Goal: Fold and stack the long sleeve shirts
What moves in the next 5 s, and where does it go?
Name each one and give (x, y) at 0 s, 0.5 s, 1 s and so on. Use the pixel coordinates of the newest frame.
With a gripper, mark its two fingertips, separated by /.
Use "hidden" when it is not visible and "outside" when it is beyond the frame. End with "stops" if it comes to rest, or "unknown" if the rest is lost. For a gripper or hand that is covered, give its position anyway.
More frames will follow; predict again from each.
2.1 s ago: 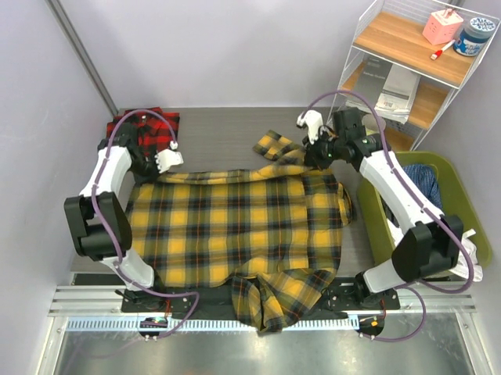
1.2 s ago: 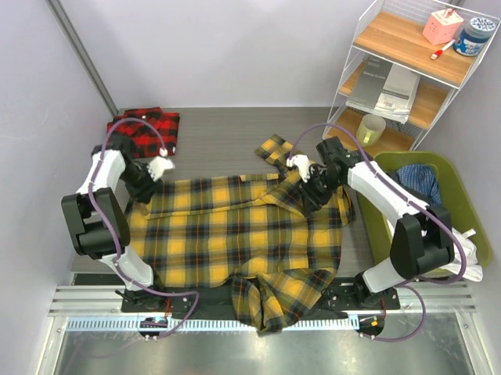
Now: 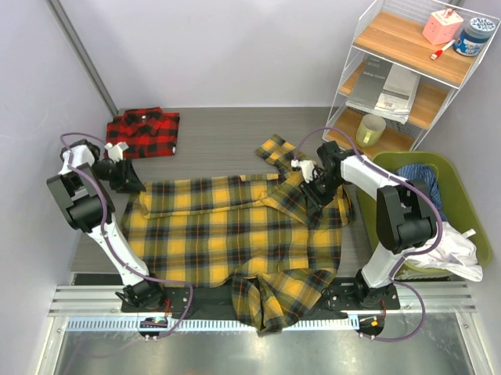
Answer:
robot's left gripper: (141, 191)/(146, 189) (141, 179)/(141, 179) (136, 192)/(147, 185) (143, 186)/(146, 184) (135, 179)/(143, 174) (126, 163)/(144, 164) (131, 149)/(150, 156) (126, 126)/(147, 136) (157, 138)/(176, 139) (164, 182)/(182, 179) (208, 201)/(219, 196)
robot's right gripper: (308, 215)/(311, 213) (311, 208)/(311, 208) (319, 206)/(324, 203) (325, 212)/(330, 209) (321, 209)/(331, 203) (299, 142)/(311, 135) (289, 150)/(302, 144) (288, 154)/(289, 154) (263, 155)/(263, 155) (243, 226)/(247, 212) (269, 189)/(276, 179)

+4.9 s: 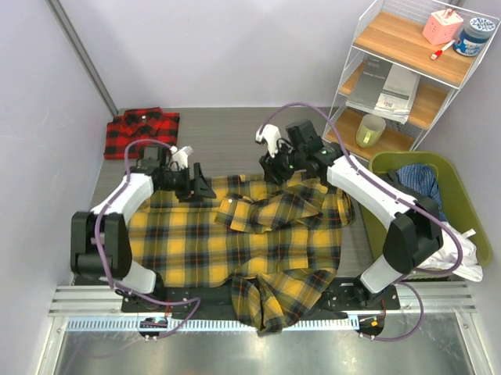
robot's left gripper: (204, 200)/(216, 196) (221, 209)/(229, 207) (221, 209)/(231, 206) (229, 208)/(233, 207) (233, 206)/(233, 206) (261, 205)/(261, 205) (287, 237)/(287, 237) (269, 247)/(269, 247) (264, 237)/(264, 237) (217, 188)/(217, 188) (185, 199)/(185, 199)
robot's right gripper: (265, 180)/(272, 169) (285, 210)/(292, 202) (287, 217)/(294, 209) (286, 219)/(293, 211) (288, 214)/(296, 206) (295, 177)/(305, 171) (288, 196)/(294, 192) (281, 232)/(286, 228) (270, 221)/(275, 215) (279, 206)/(288, 200) (300, 211)/(310, 205)

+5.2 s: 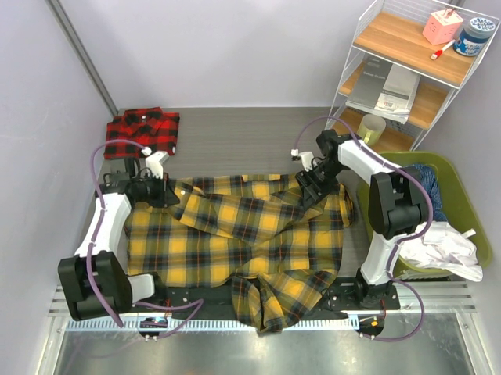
yellow plaid shirt: (244, 236) (244, 236) (244, 236) (244, 236) (244, 225) (244, 210) (243, 204) (243, 203) (239, 197) (237, 193) (237, 193)
robot's left gripper: (179, 200)/(179, 200) (166, 198)/(178, 202) (160, 200)/(168, 202) (151, 195)/(163, 197) (158, 200)/(168, 201) (158, 170)/(169, 171) (197, 208)/(202, 227) (250, 279)/(235, 302) (274, 277)/(274, 277) (233, 199)/(251, 189) (205, 177)/(224, 171)
robot's right gripper: (305, 209)/(314, 203) (317, 182)/(325, 179) (330, 185)/(333, 183) (328, 177)/(332, 174) (317, 195)/(321, 192) (309, 156)/(315, 152) (320, 209)/(330, 198) (316, 214)/(324, 207) (314, 200)/(323, 194) (318, 173)/(330, 166) (283, 199)/(292, 196)

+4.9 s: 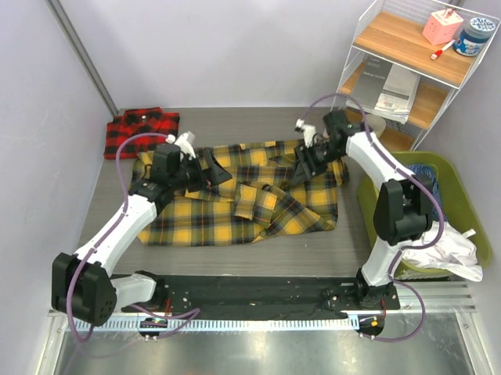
robot's left gripper: (211, 181)/(230, 175) (193, 162)/(216, 166) (234, 166)/(238, 193) (264, 175)/(264, 204) (270, 183)/(271, 211) (275, 187)/(275, 215) (269, 180)/(269, 180) (237, 107)/(237, 107) (232, 132)/(233, 131) stops
robot's right gripper: (291, 183)/(299, 180) (266, 209)/(267, 209) (271, 186)/(271, 186) (276, 193)/(276, 192) (279, 205)/(278, 204) (284, 211)/(283, 209) (288, 211)/(281, 179) (315, 156)/(337, 135) (280, 149)/(294, 136) (248, 142)/(256, 136) (244, 144)/(244, 143)

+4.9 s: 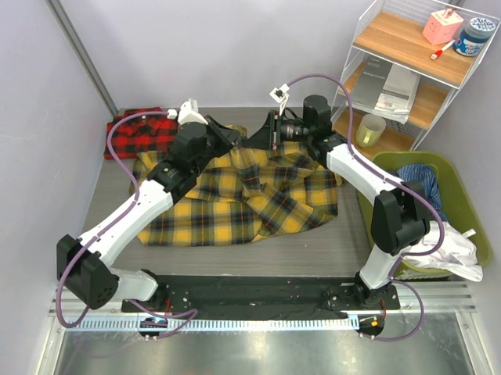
yellow plaid shirt: (236, 191) (236, 193) (236, 193) (236, 193) (236, 188) (239, 197) (242, 203) stops
robot's left gripper: (235, 131)/(236, 130) (185, 131)/(212, 138) (232, 165)/(238, 196) (237, 167)/(237, 167) (226, 121)/(226, 121) (260, 246)/(260, 246) (273, 265)/(270, 276) (192, 224)/(195, 232) (167, 237)/(170, 248) (159, 239)/(159, 251) (160, 248)/(160, 251)
robot's right gripper: (244, 145)/(245, 144) (251, 156)/(251, 156) (250, 181)/(250, 180) (250, 182)/(250, 162) (284, 144)/(303, 121) (306, 159)/(326, 140) (308, 197)/(318, 177) (320, 245)/(319, 228) (320, 263)/(314, 245) (316, 252)/(316, 251) (316, 248)/(316, 248)

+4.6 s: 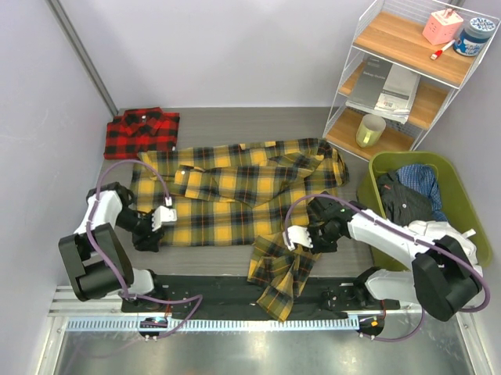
yellow plaid shirt: (242, 204) (242, 204) (242, 203) (242, 202) (242, 197) (244, 189) (246, 186) stops
robot's left gripper: (159, 240)/(159, 251) (160, 248)/(160, 251) (160, 246)/(160, 254) (160, 250)/(160, 250) (154, 232)/(154, 232) (151, 201)/(151, 201) (158, 180)/(158, 181) (159, 177)/(159, 177) (158, 178)/(158, 178) (158, 180)/(158, 180) (153, 176)/(156, 180)
robot's right gripper: (316, 252)/(316, 251) (316, 248)/(316, 247) (320, 264)/(313, 246) (314, 253)/(314, 253) (317, 226)/(317, 225) (314, 185)/(314, 184) (311, 166)/(311, 165) (307, 161)/(307, 161) (303, 153)/(303, 153) (302, 159)/(302, 158) (303, 167)/(307, 153)

